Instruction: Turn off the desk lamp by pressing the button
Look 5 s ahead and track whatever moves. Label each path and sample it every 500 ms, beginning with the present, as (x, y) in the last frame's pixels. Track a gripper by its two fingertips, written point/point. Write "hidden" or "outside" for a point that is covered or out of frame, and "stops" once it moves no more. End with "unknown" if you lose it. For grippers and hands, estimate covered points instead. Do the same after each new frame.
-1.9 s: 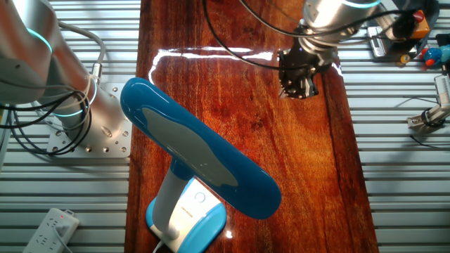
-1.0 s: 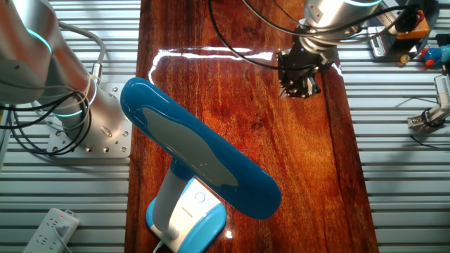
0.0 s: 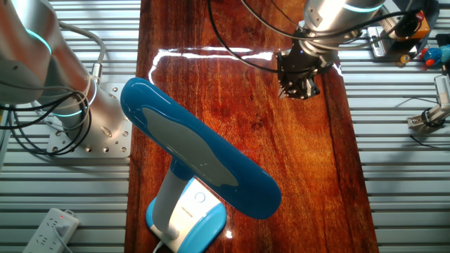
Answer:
gripper: (284, 96)/(284, 96) (268, 101)/(268, 101) (250, 106)/(250, 106) (232, 108)/(232, 108) (223, 109)/(223, 109) stops

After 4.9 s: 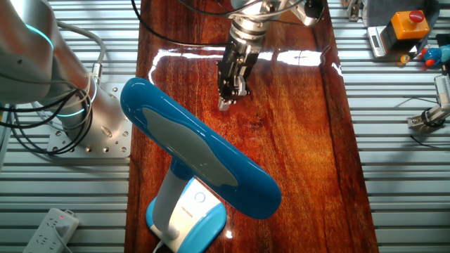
gripper: (223, 109)/(223, 109) (219, 130)/(219, 130) (216, 159)/(216, 159) (213, 171)/(213, 171) (213, 176)/(213, 176) (212, 183)/(212, 183) (210, 186)/(210, 186) (210, 189)/(210, 189) (207, 193)/(207, 193) stops

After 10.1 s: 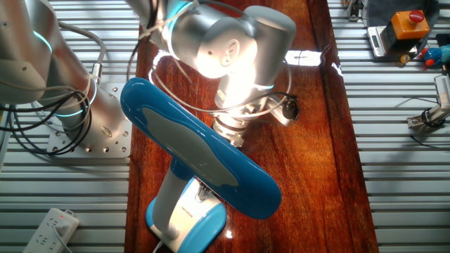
gripper: (202, 198)/(202, 198) (202, 198)/(202, 198) (202, 198)/(202, 198) (201, 198)/(201, 198) (202, 198)/(202, 198) (201, 199)/(201, 199) (201, 199)/(201, 199) (201, 199)/(201, 199) (202, 197)/(202, 197) (220, 195)/(220, 195) (252, 186)/(252, 186)

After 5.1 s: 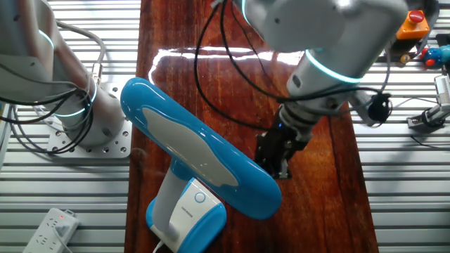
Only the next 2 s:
gripper: (259, 181)/(259, 181) (270, 175)/(270, 175) (280, 169)/(280, 169) (286, 161)/(286, 161) (287, 151)/(287, 151)

